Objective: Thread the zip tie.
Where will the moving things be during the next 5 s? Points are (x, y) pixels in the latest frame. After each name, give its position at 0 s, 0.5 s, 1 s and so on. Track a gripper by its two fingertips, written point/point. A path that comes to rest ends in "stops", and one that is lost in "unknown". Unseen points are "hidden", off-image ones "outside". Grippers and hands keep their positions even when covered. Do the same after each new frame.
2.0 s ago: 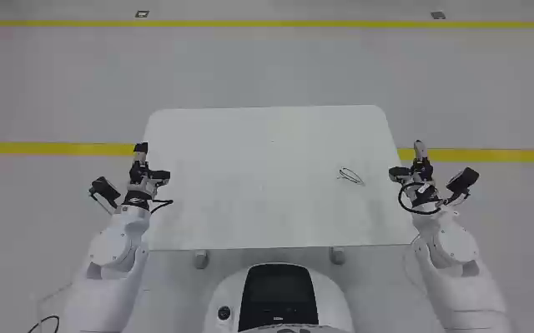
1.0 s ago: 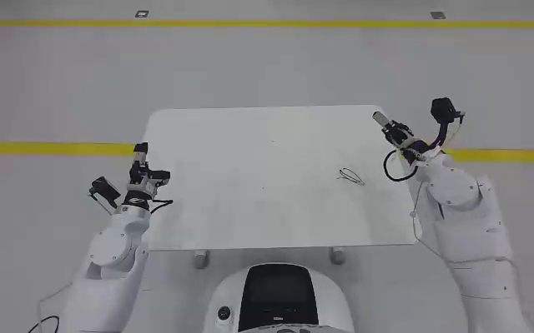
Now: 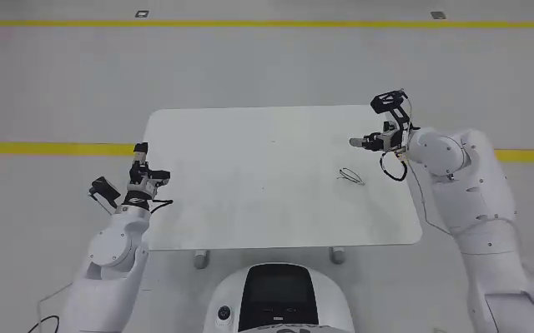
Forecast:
robot's right gripper: (348, 142)/(386, 130) (345, 147)/(383, 130) (328, 180)/(356, 150) (330, 182)/(358, 156) (332, 183)/(361, 159) (332, 187)/(360, 162) (332, 189)/(361, 166) (332, 191)/(360, 168) (332, 191)/(360, 168) (339, 185)/(369, 160) (335, 189)/(364, 163)

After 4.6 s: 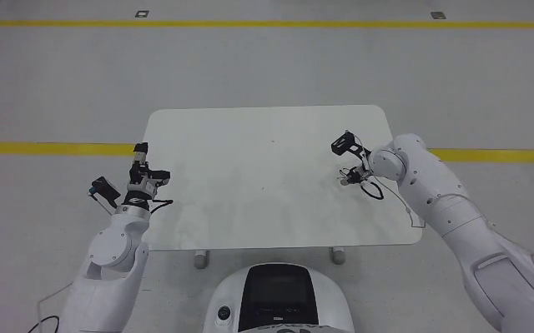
robot's right gripper: (339, 185)/(369, 160) (335, 188)/(364, 163) (340, 184)/(370, 159) (347, 179)/(362, 165) (349, 176)/(350, 175) (345, 175)/(345, 175) (340, 180)/(340, 180) (345, 178)/(346, 177) stops

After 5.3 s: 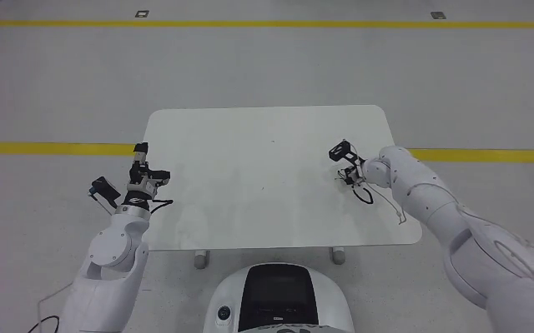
black zip tie: (349, 177) (349, 177) (349, 177) (349, 173) (348, 165) (344, 163) (337, 171) (330, 183) (328, 182) (325, 181) (321, 179)
robot's left gripper: (162, 173)/(142, 144) (162, 173)/(142, 144) (162, 173)/(142, 144) (162, 173)/(142, 144) (162, 173)/(142, 144) (162, 173)/(142, 144) (162, 173)/(142, 144) (162, 173)/(142, 144) (162, 173)/(142, 144) (162, 173)/(142, 144) (193, 176)/(189, 148)
robot's right gripper: (344, 178)/(346, 177) (339, 180)/(345, 175) (343, 180)/(344, 179) (345, 173)/(345, 173) (347, 162)/(348, 162) (348, 161)/(348, 160) (332, 169)/(332, 168) (328, 182)/(328, 182) (327, 179)/(327, 179) (324, 179)/(324, 179) (320, 176)/(321, 176)

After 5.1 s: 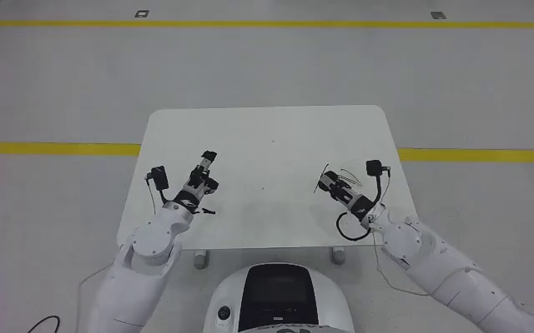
black zip tie: (320, 178) (320, 174) (311, 178) (303, 178) (302, 178) (302, 178) (298, 179) stops
robot's left gripper: (209, 180)/(211, 153) (231, 191)/(236, 164) (255, 199)/(260, 172) (276, 208)/(278, 180) (278, 200)/(280, 177) (280, 195)/(280, 175) (282, 193)/(281, 174) (286, 201)/(292, 183) (288, 199)/(291, 179) (289, 197)/(291, 178) (292, 191)/(294, 181)
robot's right gripper: (320, 175)/(320, 175) (319, 171)/(319, 171) (311, 175)/(311, 175) (302, 175)/(302, 175) (303, 174)/(303, 174) (301, 175)/(301, 175) stops

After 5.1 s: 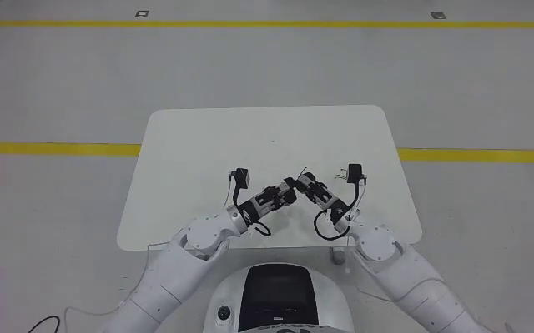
black zip tie: (297, 179) (296, 180) (296, 179) (296, 179) (291, 184) (290, 186) (289, 195) (292, 200) (295, 205) stops
robot's left gripper: (292, 190)/(294, 181) (292, 188)/(293, 180) (292, 186)/(293, 182) (293, 185)/(293, 185) (290, 185)/(290, 185) (289, 187)/(289, 187) (283, 198)/(283, 198) (287, 208)/(287, 208) stops
robot's right gripper: (298, 175)/(298, 175) (297, 176)/(297, 176) (297, 175)/(297, 175) (297, 175)/(297, 176) (308, 169)/(309, 178) (319, 167)/(318, 186) (334, 175)/(317, 196) (339, 181)/(314, 203) (341, 187)/(315, 210) stops

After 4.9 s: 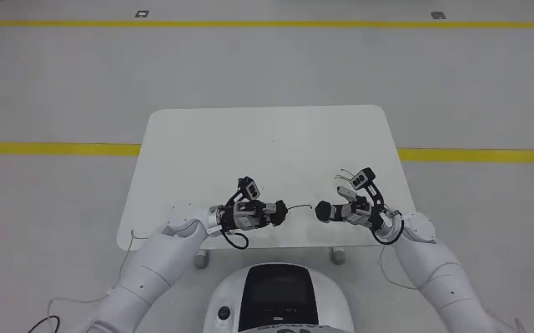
robot's left gripper: (287, 210)/(287, 210) (287, 210)/(287, 210) (287, 210)/(287, 210) (287, 210)/(287, 210) (287, 210)/(287, 210) (287, 210)/(287, 210) (287, 210)/(287, 210) (287, 210)/(287, 210) (287, 210)/(287, 209) (287, 225)/(275, 194) (292, 220)/(283, 192)
robot's right gripper: (341, 187)/(315, 210) (344, 191)/(313, 215) (335, 190)/(306, 216) (336, 181)/(303, 208) (330, 184)/(300, 210) (314, 190)/(305, 199) (315, 194)/(308, 201) (312, 200)/(312, 200) stops

